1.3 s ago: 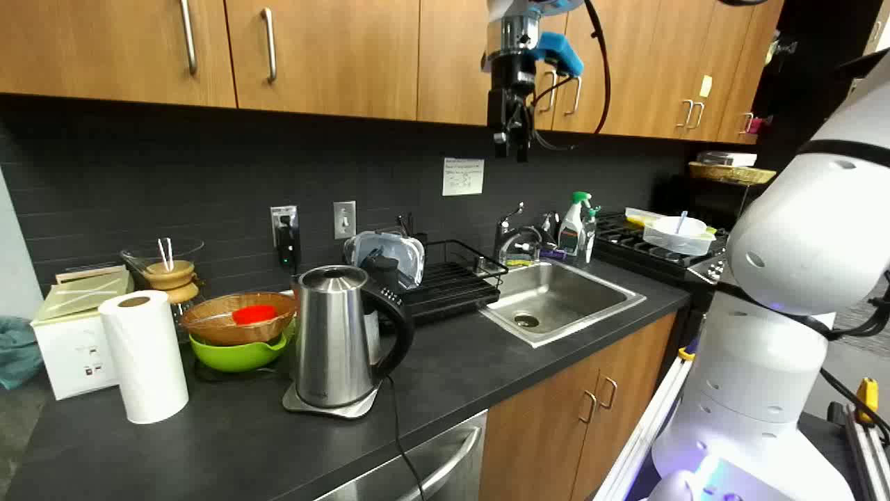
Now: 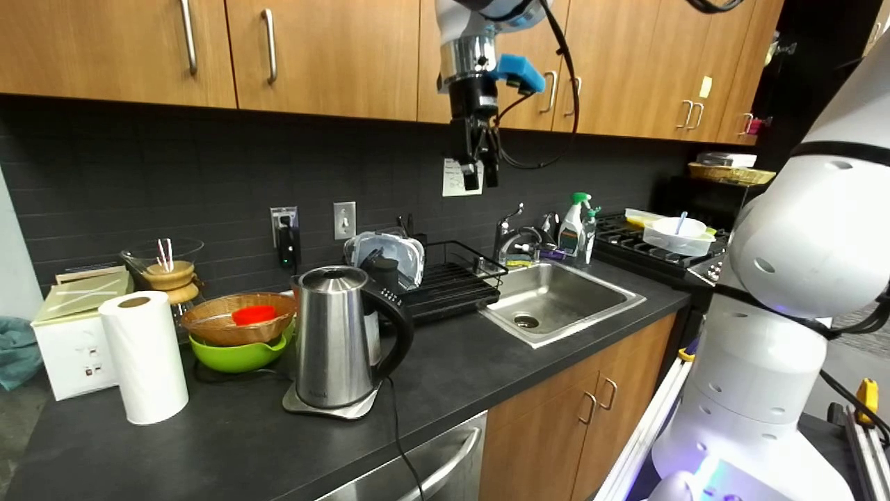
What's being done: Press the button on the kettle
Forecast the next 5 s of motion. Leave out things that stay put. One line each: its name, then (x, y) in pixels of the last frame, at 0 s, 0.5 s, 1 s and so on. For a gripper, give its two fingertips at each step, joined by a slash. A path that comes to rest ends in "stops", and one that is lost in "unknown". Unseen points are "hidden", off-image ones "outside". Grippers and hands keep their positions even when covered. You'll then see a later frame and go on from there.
gripper: (491, 187)/(473, 190) (464, 207)/(446, 216) (452, 216)/(435, 227) (448, 228)/(437, 238) (435, 244)/(434, 246) (419, 255)/(419, 255) (408, 266)/(408, 266) (407, 271)/(407, 271) (409, 276)/(409, 277) (414, 285)/(413, 285) (415, 294)/(415, 294)

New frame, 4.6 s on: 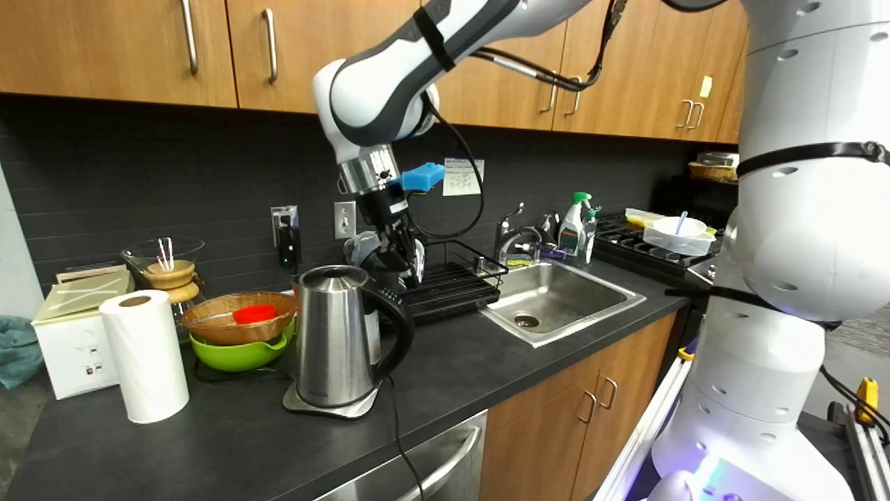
gripper: (414, 286)/(414, 287) (415, 296)/(415, 296) (412, 301)/(412, 301) (408, 301)/(408, 302) (403, 301)/(403, 301) (406, 302)/(406, 302) (412, 305)/(412, 305) (426, 298)/(426, 299) (446, 275)/(445, 275) (450, 265)/(447, 268) (450, 261)/(446, 268)

